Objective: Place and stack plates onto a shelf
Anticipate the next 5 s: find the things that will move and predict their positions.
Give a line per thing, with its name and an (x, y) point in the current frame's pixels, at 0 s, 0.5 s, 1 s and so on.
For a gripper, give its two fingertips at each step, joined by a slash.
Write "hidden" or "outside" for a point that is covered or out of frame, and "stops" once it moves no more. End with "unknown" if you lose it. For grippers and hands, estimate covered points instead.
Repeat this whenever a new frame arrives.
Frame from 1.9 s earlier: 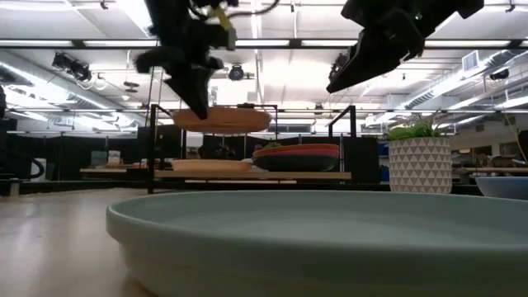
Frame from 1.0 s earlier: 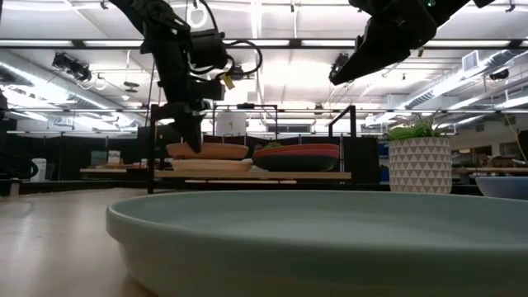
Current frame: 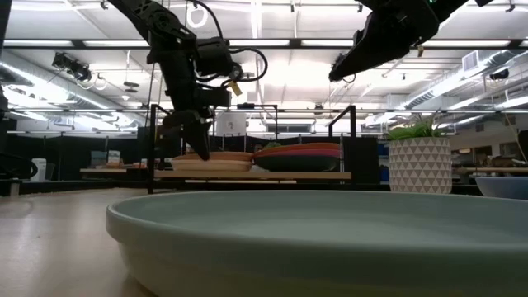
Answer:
robot's left gripper: (208, 157)/(207, 158) (209, 156)/(207, 158) (224, 150)/(223, 152) (247, 144)/(249, 146) (245, 150)/(247, 153) (251, 148)/(254, 150) (245, 154)/(247, 156) (239, 134)/(236, 131) (172, 147)/(169, 140) (49, 138)/(44, 129) outside
robot's right gripper: (334, 75)/(331, 77) (334, 75)/(331, 77) (333, 73)/(330, 76) (332, 71)/(329, 73) (332, 71)/(329, 73) (332, 71)/(329, 73) (332, 71)/(329, 73) (336, 76)/(332, 78) (334, 74)/(330, 75) (315, 62)/(311, 59) (300, 60)/(298, 56)

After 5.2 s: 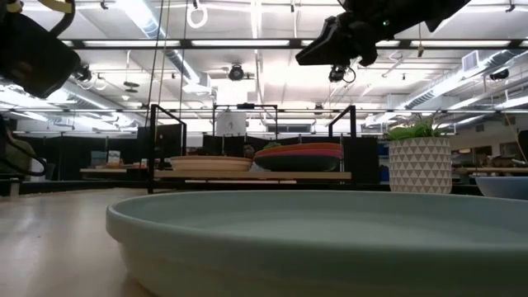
beige plate: hidden hidden hidden hidden hidden hidden hidden hidden (23, 171) (113, 143) (184, 123)
robot's left gripper: outside outside outside outside outside outside outside outside outside (59, 124)/(59, 124) (146, 135)/(145, 135)
robot's right gripper: (298, 61)/(297, 58) (299, 64)/(297, 61) (299, 63)/(297, 60) (297, 58)/(295, 56) (298, 67)/(295, 65) (296, 70)/(294, 67) (295, 68)/(293, 65) (294, 66)/(292, 63) (295, 67)/(293, 65) (314, 86)/(310, 88) (319, 73)/(315, 77)

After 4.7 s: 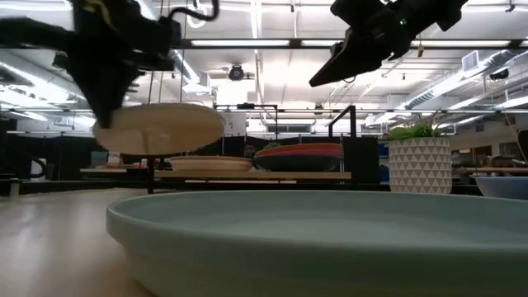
beige plate: (158, 129) (202, 119) (212, 130) (213, 144) (213, 150) (212, 157) (211, 159) (211, 159) (211, 159) hidden (211, 159)
pale green plate: (332, 246) (332, 246) (332, 246) (332, 246) (332, 246) (332, 246) (337, 246) (347, 246) (354, 246) (318, 167) (230, 107)
robot's left gripper: (106, 128)/(106, 128) (169, 125)/(169, 125) (188, 120)/(188, 120) (189, 147)/(189, 147) (191, 144)/(186, 147) (223, 136)/(215, 132) (197, 153)/(171, 160) (183, 171)/(146, 186) (189, 194)/(152, 210) (167, 182)/(167, 182) (205, 103)/(205, 103)
robot's right gripper: (314, 82)/(310, 84) (321, 69)/(318, 73) (329, 65)/(327, 68) (336, 74)/(333, 77) (336, 73)/(333, 77) (348, 87)/(343, 88) (353, 97)/(348, 97) (349, 96)/(343, 95) (348, 95)/(343, 94) stops

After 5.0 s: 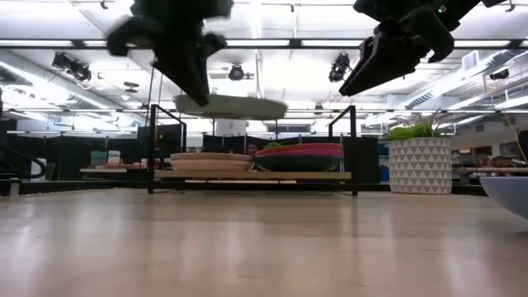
pale green plate: (230, 107) (224, 123) (217, 138) (212, 151) (212, 153) (214, 156) stops
robot's left gripper: (205, 103)/(205, 103) (212, 126)/(212, 126) (217, 140)/(217, 140) (214, 139)/(214, 139) (200, 145)/(199, 147) (221, 108)/(220, 110) (257, 123)/(253, 121) (281, 128)/(277, 128) (259, 134)/(255, 135) (253, 146)/(247, 150) (259, 142)/(256, 145)
robot's right gripper: (345, 93)/(341, 93) (352, 111)/(348, 112) (355, 104)/(350, 106) (355, 104)/(351, 106) (354, 104)/(349, 105) (358, 105)/(352, 106) (389, 126)/(377, 128) (484, 167)/(459, 172) (486, 172)/(460, 173) outside/(511, 138) outside

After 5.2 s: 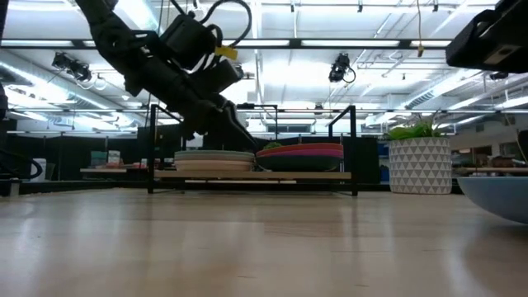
blue plate: (507, 198) (507, 198) (501, 194) (437, 155) (342, 113) (315, 128) (299, 139) (299, 144) (299, 148) stops
robot's left gripper: (257, 145)/(256, 147) (253, 150)/(251, 152) (247, 124)/(244, 124) (226, 71)/(220, 69) (196, 116)/(191, 114) (185, 126)/(183, 123) (184, 129)/(181, 126) (185, 129)/(182, 127) (184, 107)/(182, 105) (168, 62)/(168, 60) (145, 58)/(145, 54)
robot's right gripper: outside outside outside outside (364, 103)/(362, 102) (316, 126)/(315, 126) (314, 138)/(314, 138) (313, 131)/(311, 131) (308, 92)/(307, 94) (319, 77)/(318, 78) (346, 86)/(345, 87)

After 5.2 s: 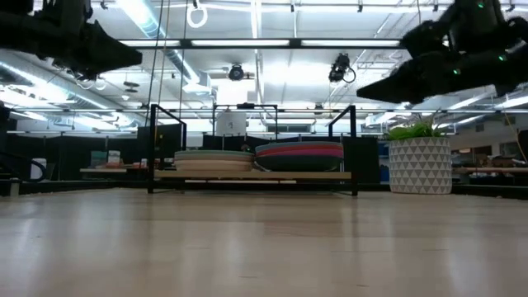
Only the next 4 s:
robot's right gripper: (356, 91)/(355, 92) (371, 94)/(369, 96) (371, 106)/(370, 106) stops

